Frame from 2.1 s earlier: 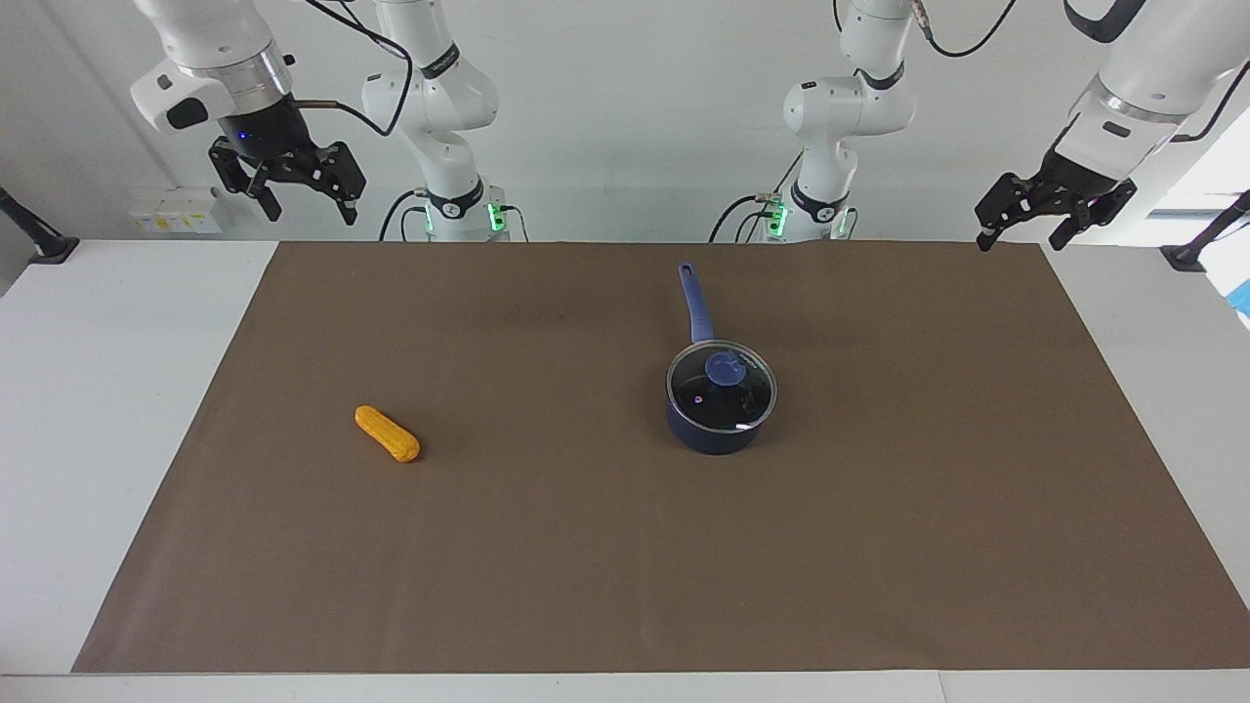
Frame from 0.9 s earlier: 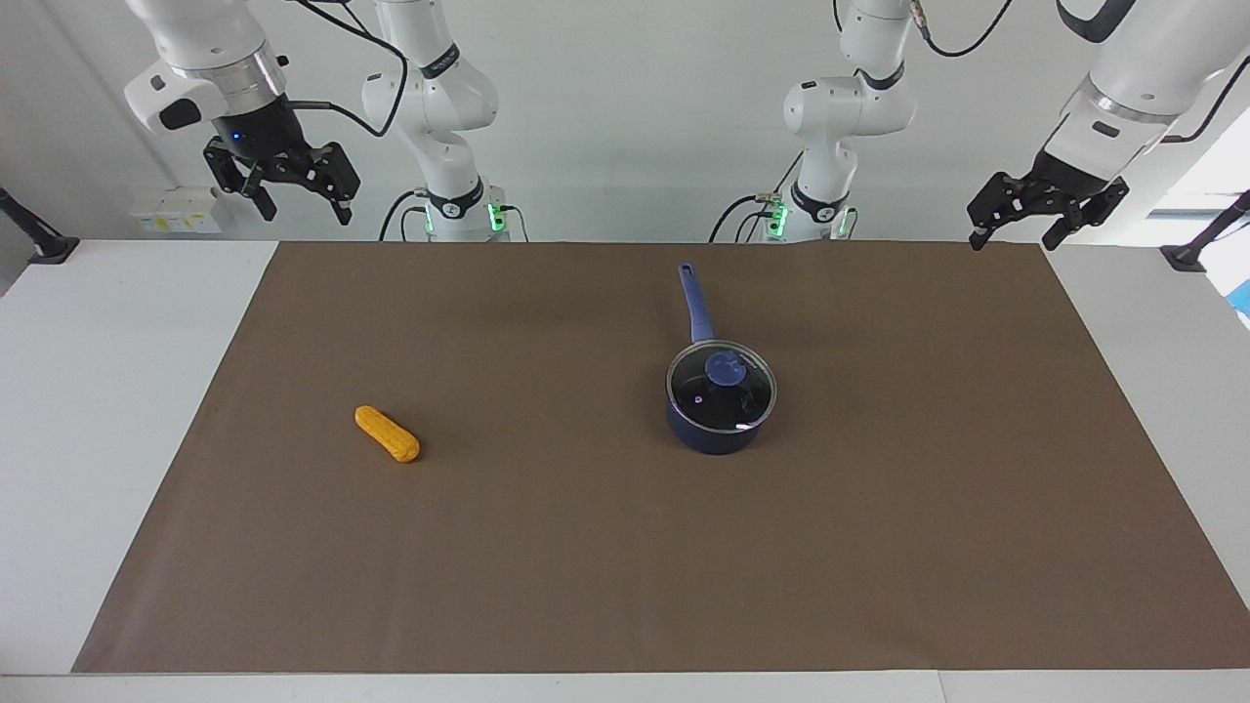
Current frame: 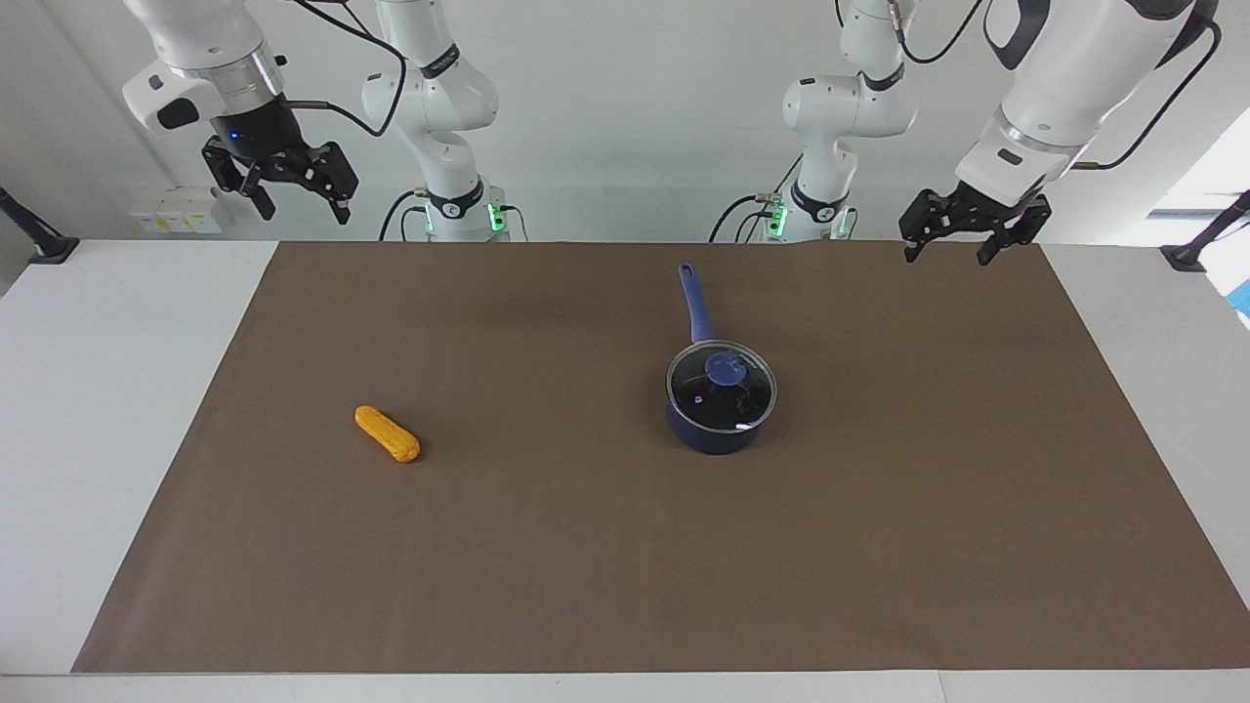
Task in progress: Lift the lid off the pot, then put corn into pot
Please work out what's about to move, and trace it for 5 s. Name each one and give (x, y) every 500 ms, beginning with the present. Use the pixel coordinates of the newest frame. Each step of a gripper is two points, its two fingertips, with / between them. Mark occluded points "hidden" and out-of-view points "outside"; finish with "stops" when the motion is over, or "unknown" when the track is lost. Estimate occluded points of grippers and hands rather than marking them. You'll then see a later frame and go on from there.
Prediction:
glass lid with blue knob: (721, 385) (721, 385) (721, 385) (721, 385) (721, 385) (721, 385) (721, 385) (724, 383) (771, 382) (869, 385) (936, 389)
robot's left gripper: (914, 257)/(982, 259) (848, 286)/(911, 285) (776, 315)/(835, 310) (709, 344)/(765, 340) (701, 369)/(755, 364) (700, 371)/(755, 367) (707, 375)/(744, 373) (704, 374)/(742, 373) (749, 361)/(790, 362) (861, 369)/(905, 375) (930, 367)/(973, 375)
robot's right gripper: (271, 214)/(341, 219) (271, 214)/(341, 218) (271, 213)/(341, 218) (272, 213)/(341, 218) (272, 213)/(341, 218) (271, 213)/(341, 218) (271, 213)/(341, 218) (268, 212)/(338, 216) (287, 296)/(355, 290) (313, 392)/(373, 366) (357, 433)/(407, 401)

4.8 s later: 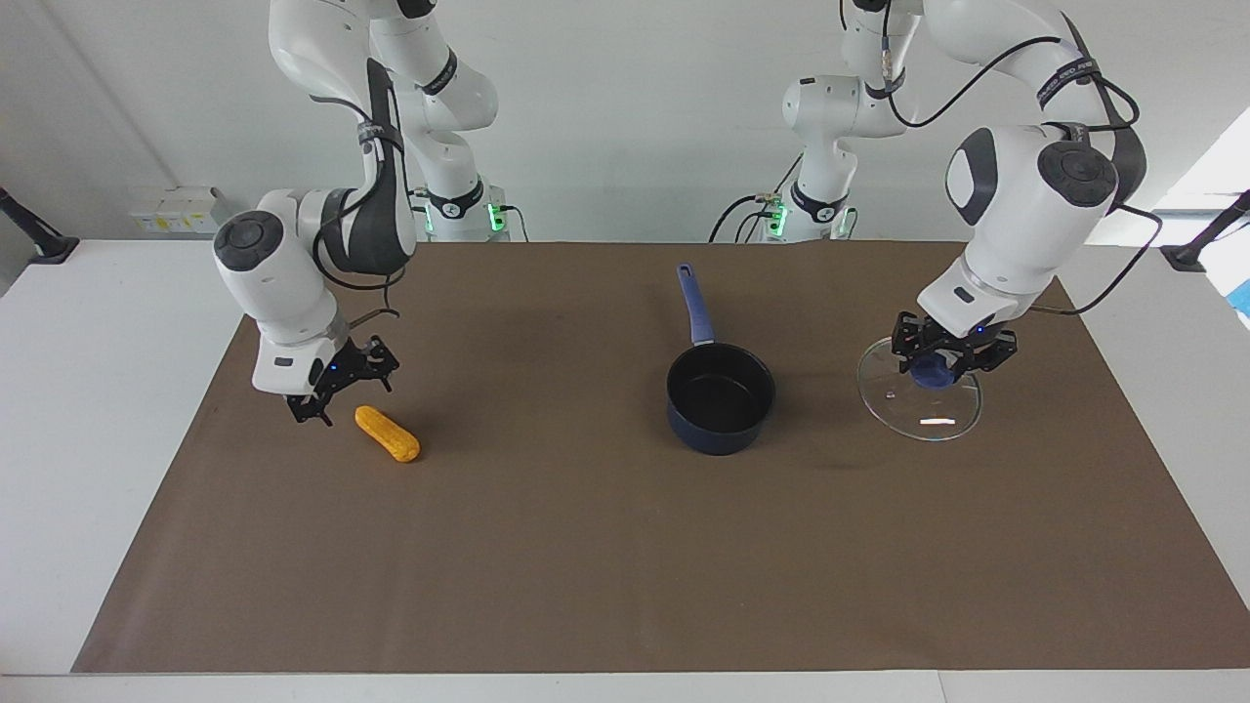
glass lid with blue knob: (920, 387) (954, 392) (963, 401) stops
yellow corn cob: (387, 434) (387, 434) (388, 434) (389, 435) (370, 406) (419, 381) (533, 363) (654, 363) (713, 390) (715, 399) (719, 401)
robot's left gripper: (906, 370)/(950, 377) (954, 372)/(996, 381) (956, 386)/(994, 393) (948, 389)/(1005, 397) (956, 396)/(1017, 402) (944, 371)/(1004, 367) (970, 326)/(1033, 321) (980, 294)/(1045, 288) (977, 267)/(1043, 264) stops
robot's right gripper: (328, 418)/(383, 388) (368, 444)/(416, 411) (369, 451)/(414, 417) (381, 443)/(399, 431) (359, 416)/(381, 406) (390, 378)/(415, 372) (538, 358)/(562, 355) (645, 366)/(668, 365) (705, 392)/(727, 391) (706, 397)/(727, 397) (711, 402)/(732, 401)

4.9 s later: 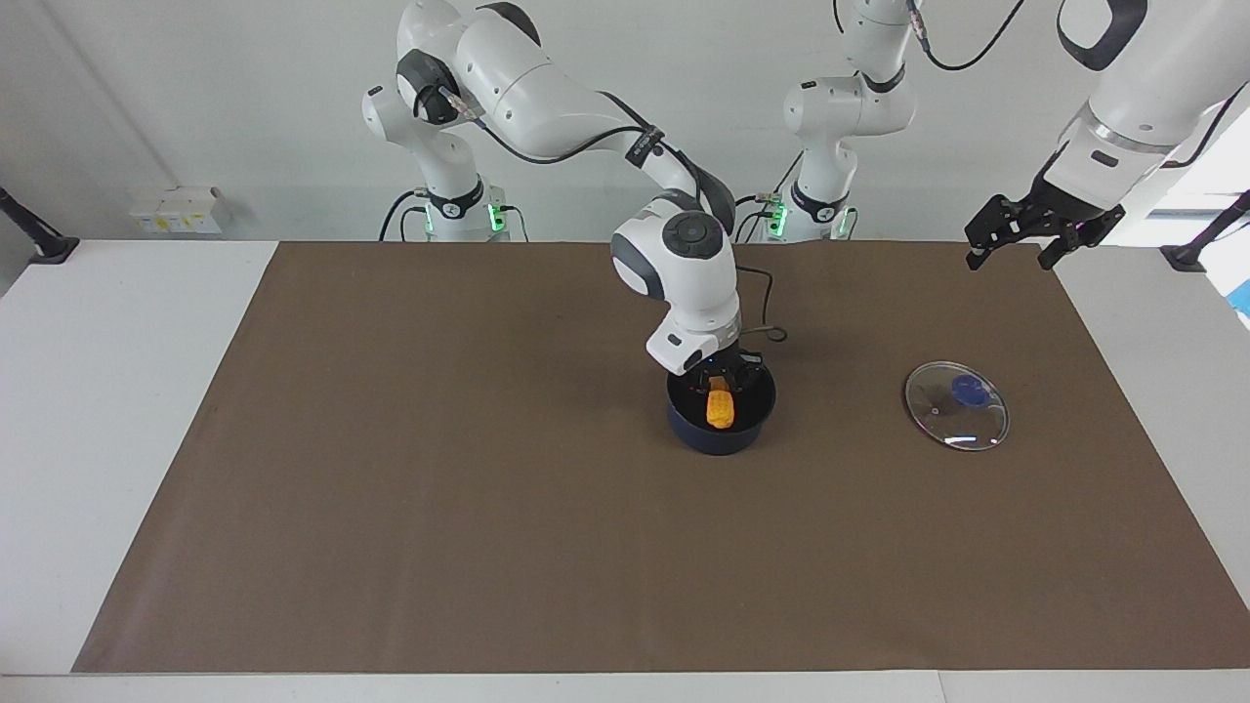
robot's right gripper: (710, 400)/(731, 399) (696, 401)/(744, 400) (647, 387)/(707, 388) (518, 372)/(584, 377) (435, 322)/(504, 333) (399, 220)/(467, 233) (307, 166)/(368, 180) (263, 187)/(329, 195) (298, 213)/(367, 217) (268, 215)/(336, 220) (262, 223)/(333, 227)

